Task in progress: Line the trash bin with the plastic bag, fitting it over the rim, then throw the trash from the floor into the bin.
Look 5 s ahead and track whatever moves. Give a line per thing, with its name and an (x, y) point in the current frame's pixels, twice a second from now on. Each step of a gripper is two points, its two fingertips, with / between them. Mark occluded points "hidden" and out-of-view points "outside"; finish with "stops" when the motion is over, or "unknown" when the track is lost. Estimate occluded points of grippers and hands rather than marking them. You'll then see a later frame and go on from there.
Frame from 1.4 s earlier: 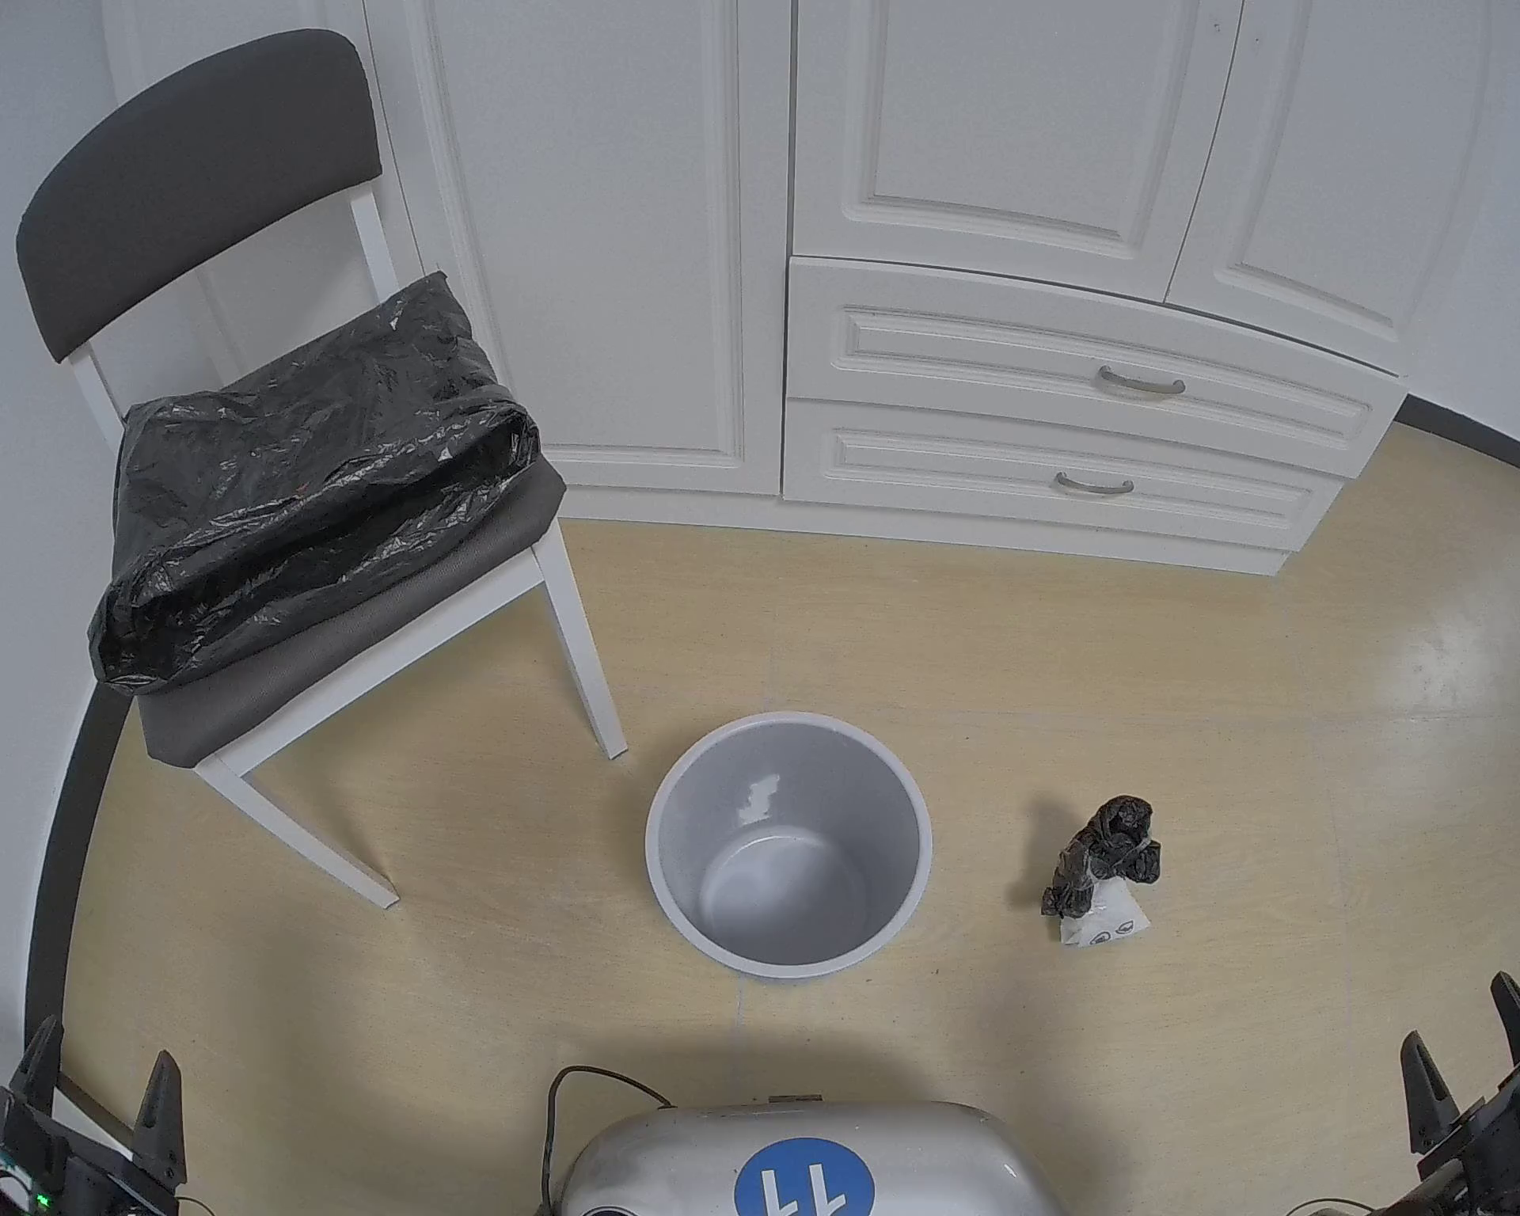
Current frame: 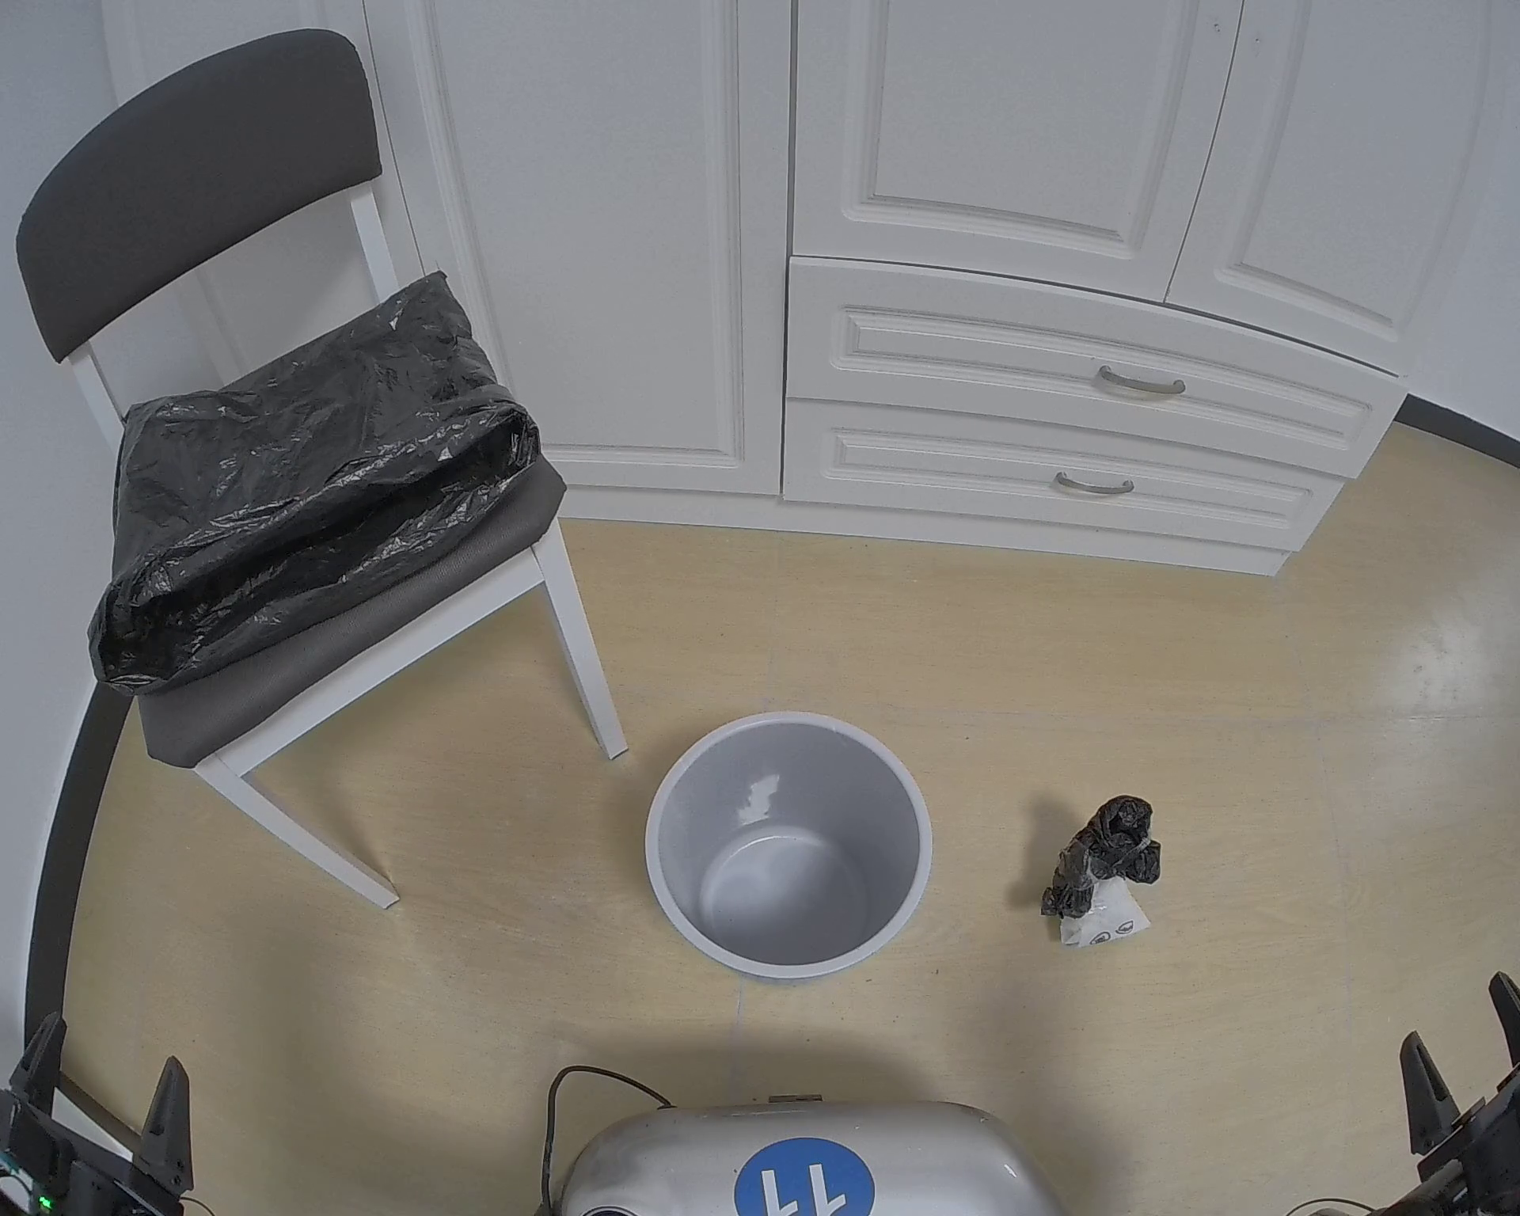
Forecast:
black plastic bag: (311, 489) (311, 489) (311, 489) (311, 489) (311, 489) (311, 489) (311, 489) (311, 489) (312, 490) (318, 492) (359, 494)
robot's left gripper: (62, 1021)/(174, 1061) outside/(84, 977) outside/(16, 861) outside/(55, 700) outside/(91, 660) (9, 622)/(116, 654) (4, 644)/(98, 674) (35, 629)/(125, 650) (81, 628)/(131, 636) (107, 632)/(112, 632) (147, 563)/(153, 565)
robot's right gripper: (1413, 1037)/(1494, 981) (1490, 982)/outside outside outside (1434, 647)/(1500, 664) (1393, 626)/(1461, 645) (1328, 638)/(1402, 663) (1312, 650)/(1390, 673) (1309, 649)/(1387, 669) (1301, 667)/(1379, 677) (1155, 644)/(1254, 632)

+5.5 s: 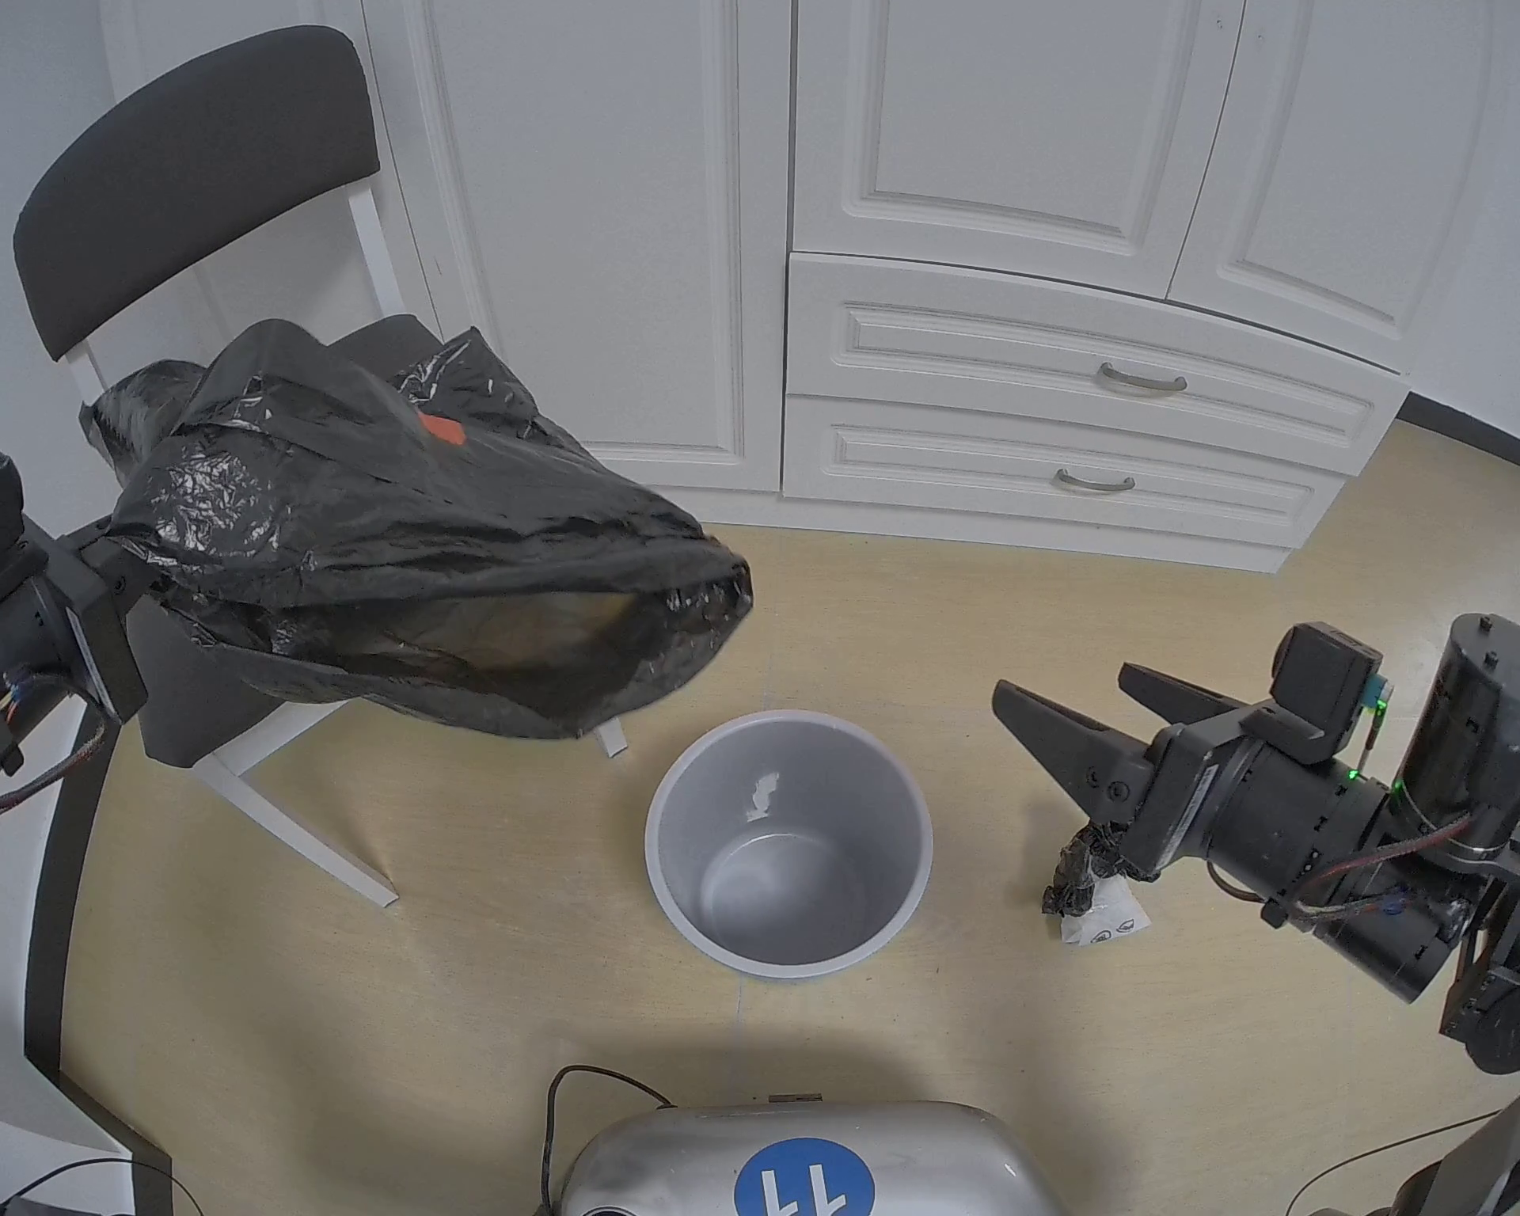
black plastic bag: (416, 534) (444, 595) (457, 626) (437, 615) (406, 608) (394, 594) (411, 631) (505, 681) (530, 677) (533, 659) (537, 641)
robot's left gripper: (197, 491)/(203, 494) (208, 441)/(215, 443) (212, 412)/(219, 412) (207, 403)/(214, 402) (165, 395)/(171, 394) (129, 375)/(134, 374) (134, 400)/(140, 398) (167, 537)/(174, 536) (111, 715)/(117, 715) (43, 682)/(48, 683) (59, 590)/(64, 589)
robot's right gripper: (1003, 694)/(1122, 676) (834, 868)/(971, 824) (767, 1081)/(901, 994) (582, 1097)/(743, 1015) (592, 826)/(762, 819) (648, 786)/(800, 796) (719, 799)/(727, 799) (843, 738)/(851, 738) (893, 703)/(901, 704) (906, 682)/(913, 683) (965, 653)/(972, 654)

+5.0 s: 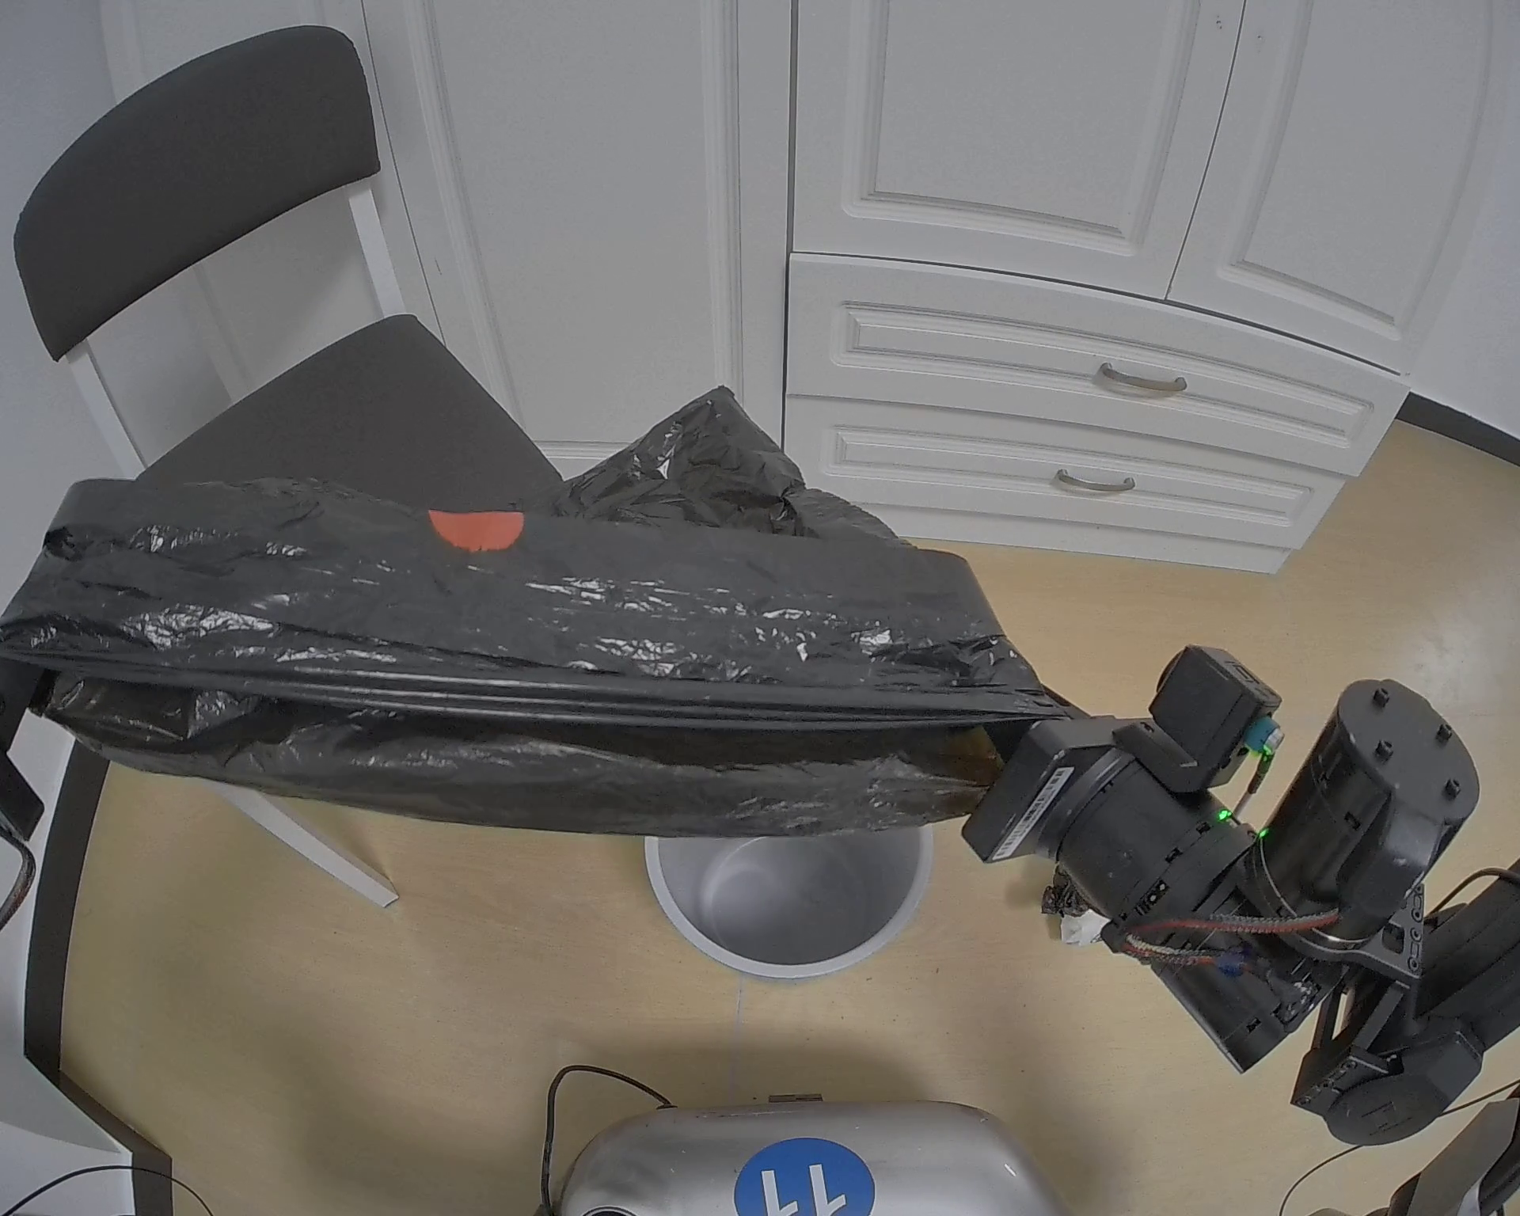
black plastic bag: (537, 641) (590, 623) (628, 636) (676, 701) (747, 844) (774, 887) (762, 865) (710, 819) (634, 774) (613, 790) (632, 828)
robot's left gripper: (59, 590)/(64, 589) (173, 482)/(179, 480) (216, 505)/(222, 504) (231, 610)/(238, 611) (315, 809)/(323, 816) (352, 740)/(359, 748) (454, 663)/(463, 669) (416, 559)/(425, 559) (351, 472)/(358, 467) (373, 471)/(380, 465) (406, 548)/(414, 544)
robot's right gripper: (965, 653)/(972, 654) (1023, 619)/(1029, 620) (1051, 634)/(1058, 634) (1072, 721)/(1079, 718) (1182, 781)/(1188, 776) (1148, 869)/(1153, 859) (1102, 906)/(1107, 896) (994, 879)/(1000, 871) (857, 860)/(866, 854) (809, 890)/(817, 885) (784, 911)/(794, 906)

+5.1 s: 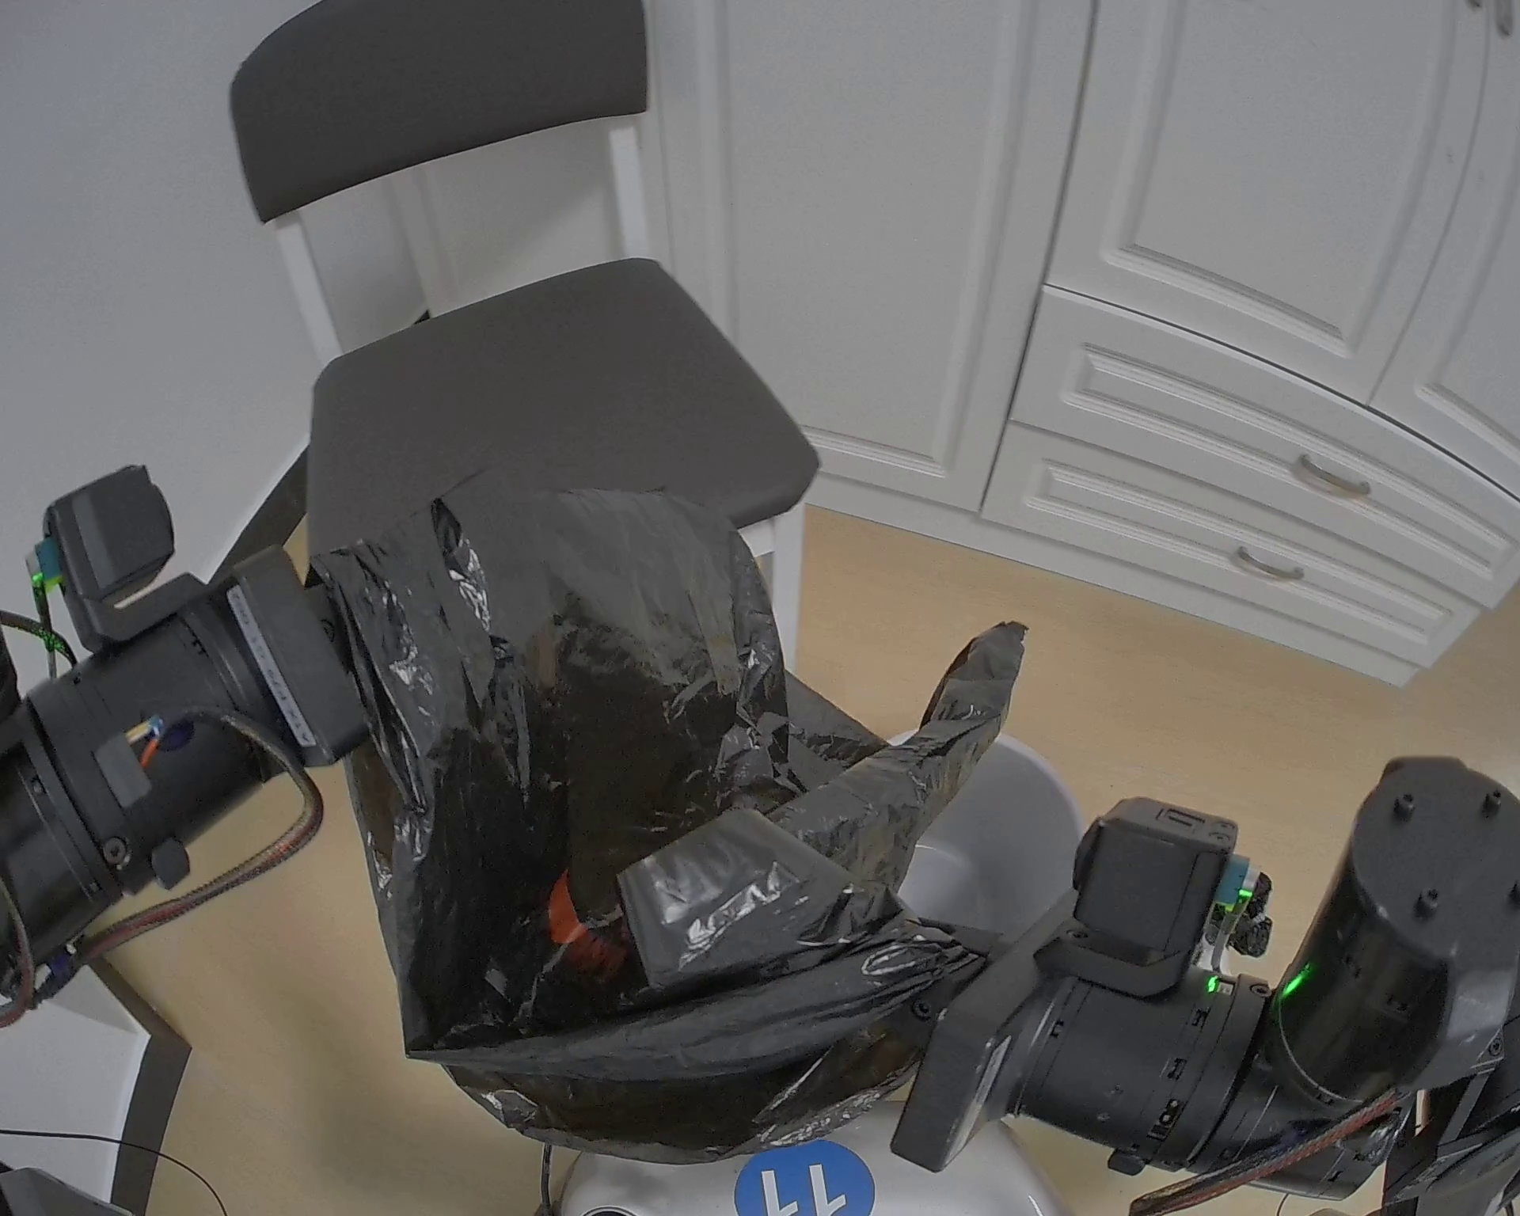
black plastic bag: (634, 834) (684, 857) (710, 819) (719, 838) (698, 867) (696, 870) (695, 886) (694, 901) (711, 917) (739, 932) (761, 947)
robot's left gripper: (431, 566)/(439, 562) (485, 611)/(494, 608) (482, 606)/(491, 603) (471, 591)/(480, 587) (458, 583)/(466, 580) (467, 591)/(476, 587) (460, 597)/(468, 593) (427, 722)/(436, 722) (368, 709)/(377, 710) (389, 729)/(397, 729) (435, 772)/(445, 773)
robot's right gripper: (789, 921)/(798, 917) (871, 907)/(880, 902) (916, 825)/(924, 818) (958, 909)/(966, 899) (968, 935)/(975, 925) (970, 951)/(977, 941) (952, 896)/(959, 887) (973, 846)/(980, 838) (998, 890)/(1006, 884) (1038, 843)/(1045, 840) (1030, 843)/(1038, 840)

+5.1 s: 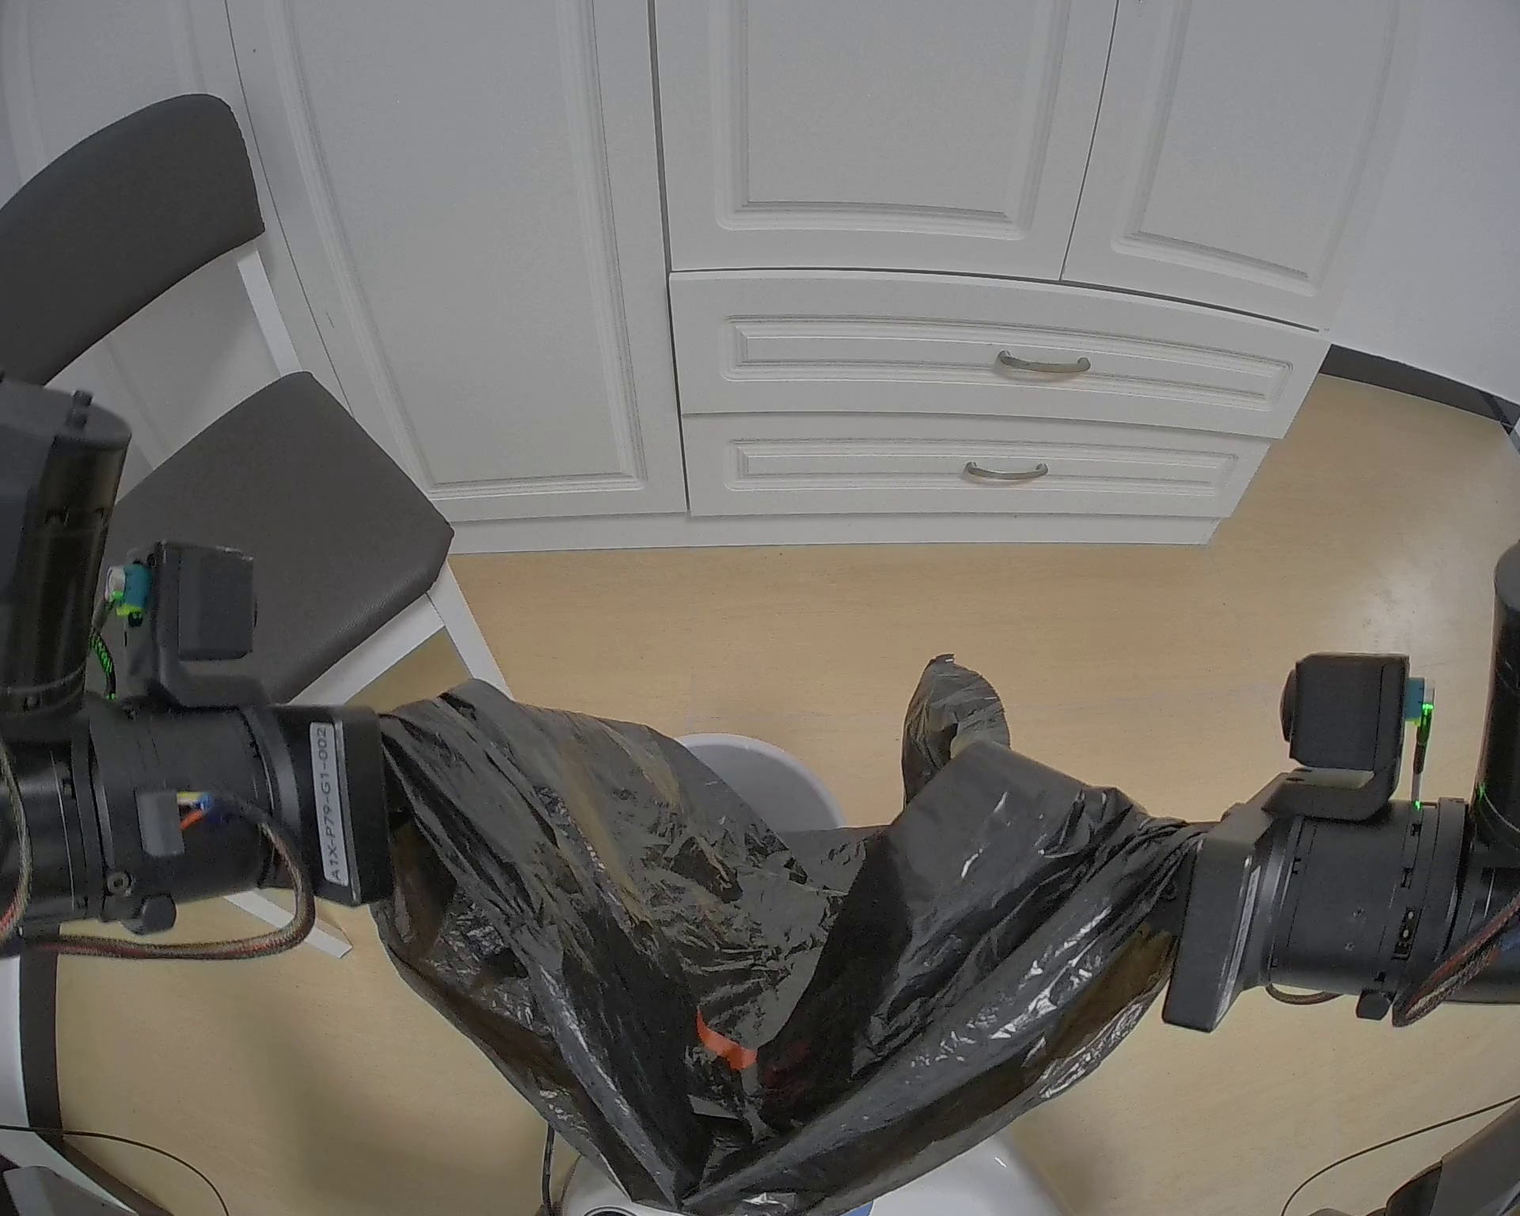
black plastic bag: (765, 950) (767, 983) (732, 997) (698, 997) (722, 1013) (753, 1009) (761, 996) (707, 948) (661, 981) (675, 1003) (680, 1007)
robot's left gripper: (435, 760)/(446, 760) (447, 777)/(457, 778) (437, 776)/(448, 777) (419, 788)/(429, 789) (514, 769)/(525, 770) (567, 746)/(579, 746) (607, 766)/(619, 766) (561, 735)/(573, 735) (555, 739)/(567, 739) (572, 778)/(584, 779) (579, 796)/(591, 798)
robot's right gripper: (1029, 848)/(1036, 845) (1028, 882)/(1035, 879) (994, 912)/(1002, 909) (969, 945)/(977, 941) (992, 981)/(1000, 977) (1014, 978)/(1022, 974) (990, 964)/(998, 960) (851, 918)/(858, 916) (870, 1006)/(877, 1003) (872, 996)/(879, 993) (869, 994)/(876, 991)

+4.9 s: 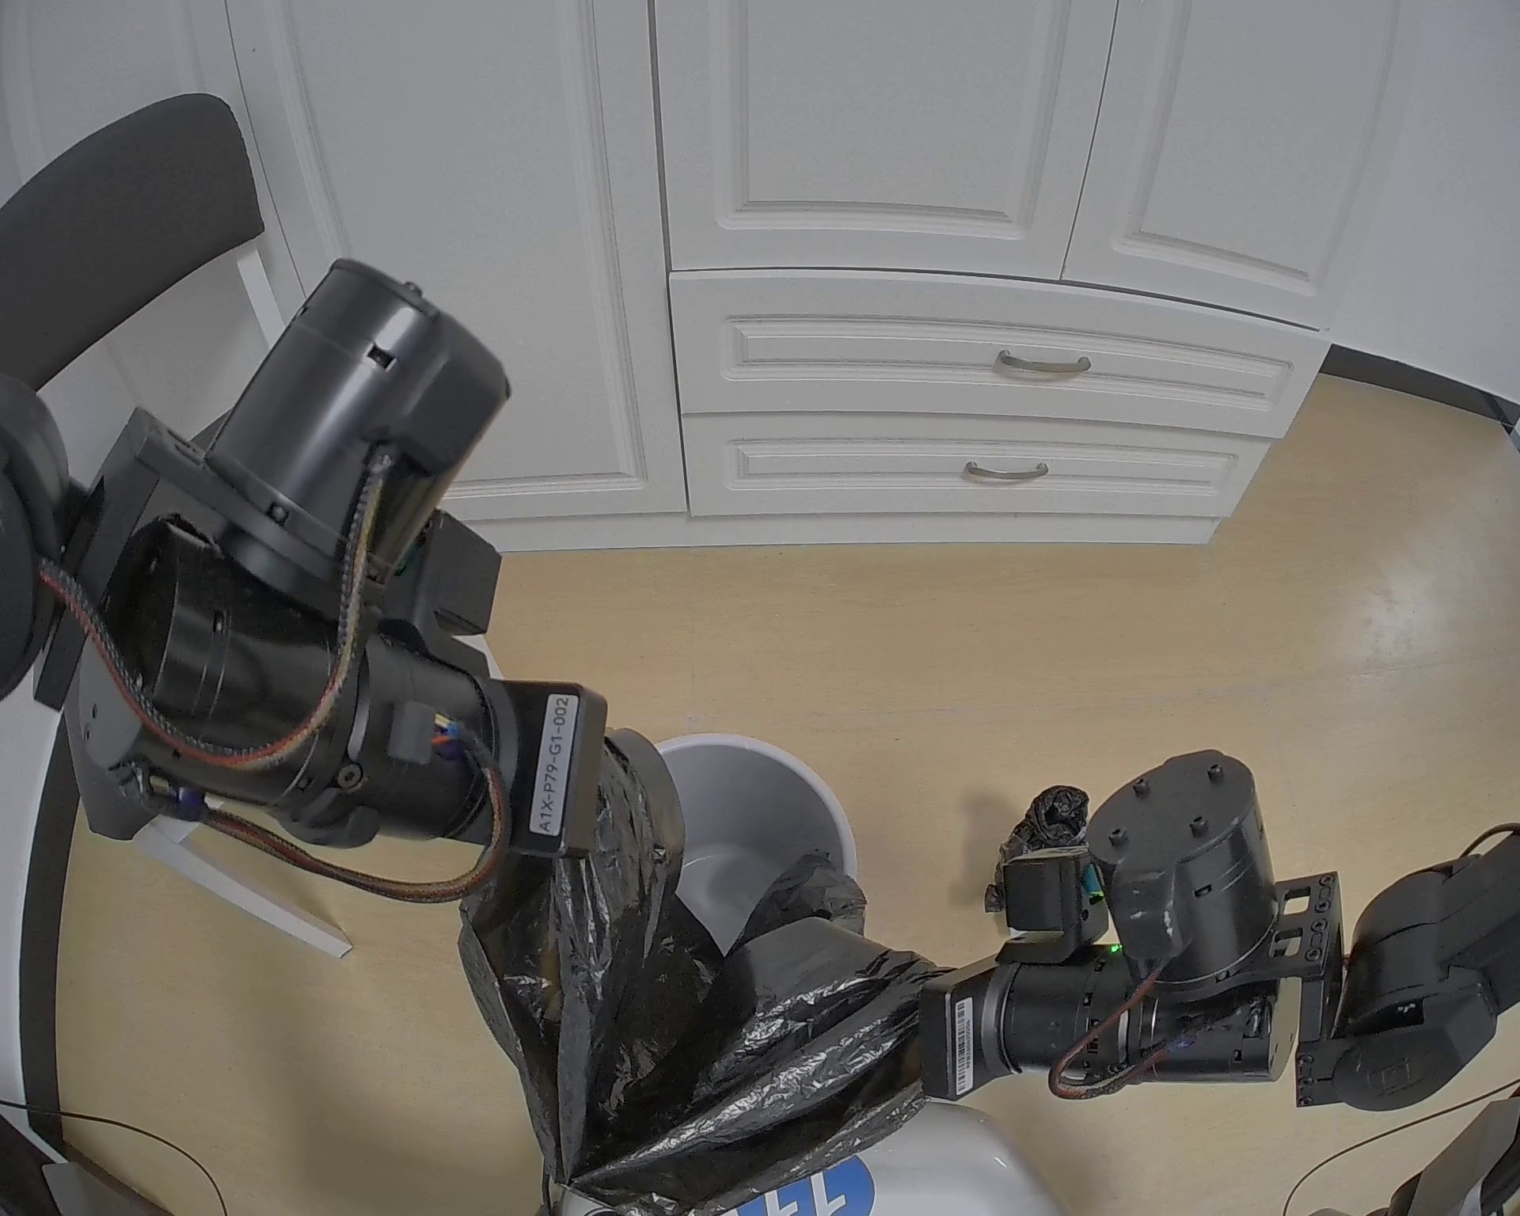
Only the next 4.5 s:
black plastic bag: (677, 1007) (693, 1005) (731, 993) (774, 979) (818, 965) (835, 963) (844, 965) (847, 968) stops
robot's left gripper: (576, 791)/(587, 793) (592, 800)/(603, 801) (625, 792)/(636, 793) (742, 791)/(753, 791) (810, 817)/(821, 817) (850, 813)/(860, 812) (779, 816)/(789, 816) (751, 834)/(762, 834) (760, 834)/(771, 834) (745, 853)/(756, 854)
robot's right gripper: (869, 993)/(876, 991) (891, 989)/(897, 987) (903, 991)/(910, 988) (950, 970)/(956, 967) (981, 933)/(986, 930) (1008, 902)/(1014, 900) (1001, 908)/(1007, 905) (1013, 908)/(1018, 905) (1012, 917)/(1017, 914) (1009, 928)/(1015, 925)

